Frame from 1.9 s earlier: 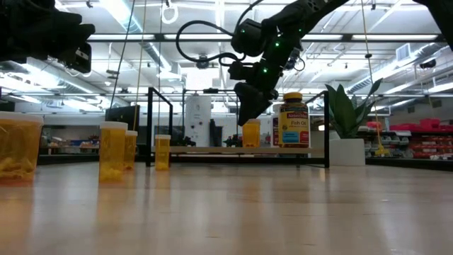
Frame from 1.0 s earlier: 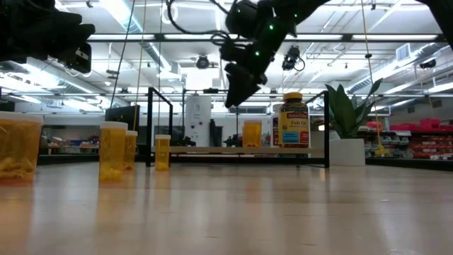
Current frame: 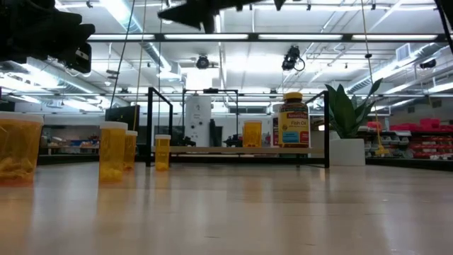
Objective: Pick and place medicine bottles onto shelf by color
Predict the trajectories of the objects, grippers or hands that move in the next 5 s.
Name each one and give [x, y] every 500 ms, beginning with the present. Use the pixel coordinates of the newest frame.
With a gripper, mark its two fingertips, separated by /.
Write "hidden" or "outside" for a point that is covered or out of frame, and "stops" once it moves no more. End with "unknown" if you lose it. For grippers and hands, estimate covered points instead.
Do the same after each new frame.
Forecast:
small amber pill bottle: [162, 152] [162, 152] [162, 152] [162, 152] [162, 152] [162, 152] [162, 152] [162, 152] [162, 152] [164, 151] [172, 142]
robot's right gripper: outside/[159, 17] outside [118, 30]/[132, 45] [128, 92]/[141, 98] [152, 130]/[162, 132] [153, 132]/[162, 135] [155, 146]/[165, 148] [152, 149]/[162, 151] [157, 152]/[165, 153] [158, 150]/[163, 151] [165, 133]/[170, 134]

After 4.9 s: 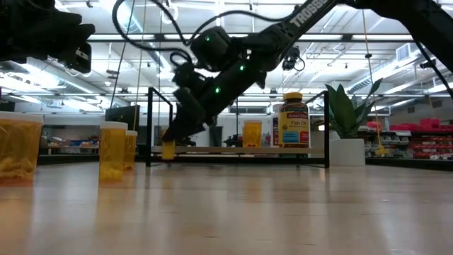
small amber pill bottle: [168, 144] [187, 133] [205, 125] [218, 130] [225, 135] stops
robot's right gripper: [163, 141]/[168, 142] [181, 116]/[187, 116] [201, 123]/[207, 123] [215, 129]/[221, 129] [222, 134]/[227, 134] [219, 134]/[224, 134] [219, 134]/[225, 135] [219, 136]/[227, 136] [216, 124]/[228, 125] [188, 94]/[195, 100] [165, 74]/[163, 90]

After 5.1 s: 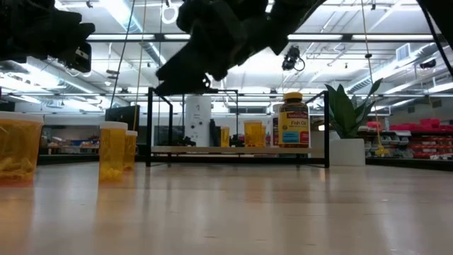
slim amber pill bottle: [112, 151] [112, 151] [112, 151] [112, 151] [112, 151] [117, 149] [134, 138] [174, 115] [219, 110] [219, 130] [221, 134]
white-capped amber pill bottle: [253, 133] [253, 133] [253, 133] [253, 133] [253, 133] [253, 133] [253, 133] [253, 133] [253, 133] [266, 133] [269, 133]
robot's right gripper: [158, 76]/[156, 94] [129, 112]/[131, 134] [122, 128]/[129, 152] [88, 151]/[100, 167] [88, 157]/[100, 165] [95, 155]/[103, 160] [114, 146]/[119, 149] [160, 121]/[164, 121] [207, 114]/[211, 114] [208, 138]/[213, 138] [211, 136]/[216, 136]

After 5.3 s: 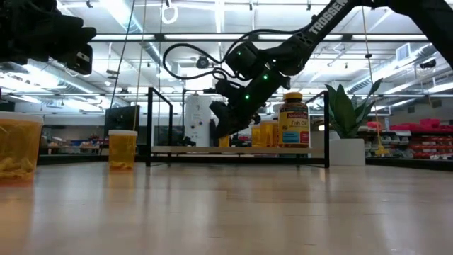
robot's left gripper: [93, 32]/[81, 23] [92, 32]/[81, 23] [93, 32]/[81, 23] [93, 32]/[81, 23] [93, 32]/[81, 23] [93, 32]/[81, 23] [93, 32]/[81, 23] [93, 32]/[81, 23] [93, 32]/[81, 23] [93, 15]/[81, 3] [114, 39]/[109, 28]
robot's right gripper: [214, 138]/[219, 138] [214, 139]/[222, 139] [217, 111]/[227, 112] [241, 46]/[246, 54] outside/[296, 10] [338, 9]/[334, 17] [343, 32]/[341, 37] [346, 36]/[344, 40] [350, 31]/[347, 36] stops

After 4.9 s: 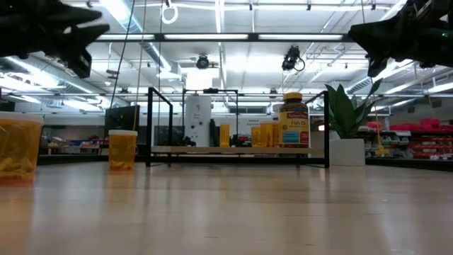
wide amber pill bottle: [122, 150] [122, 150] [122, 150] [122, 150] [122, 150] [123, 150] [147, 127] [177, 117] [195, 124] [194, 135] [193, 135]
robot's left gripper: [107, 27]/[100, 16] [119, 70]/[119, 59] [103, 113]/[103, 101] [103, 143]/[105, 132] [128, 145]/[126, 138] [123, 147]/[120, 143] [141, 130]/[141, 124] [184, 108]/[185, 103] [193, 122]/[196, 120] [192, 132]/[195, 131] [189, 131]/[194, 132]

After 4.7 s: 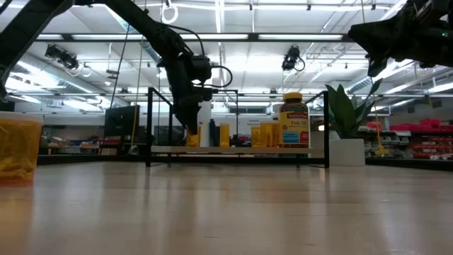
large amber pill bottle: [12, 148] [12, 148] [12, 148] [12, 148] [12, 148] [12, 148] [12, 148] [12, 148] [29, 141] [115, 116] [169, 112]
robot's left gripper: [190, 132]/[194, 132] [189, 128]/[194, 128] [195, 85]/[200, 85] [174, 53]/[170, 42] [115, 51]/[93, 26] [23, 97]/outside [13, 137]/outside [27, 160]/outside [28, 161]/outside [134, 119]/[123, 119] [185, 111]/[183, 113]

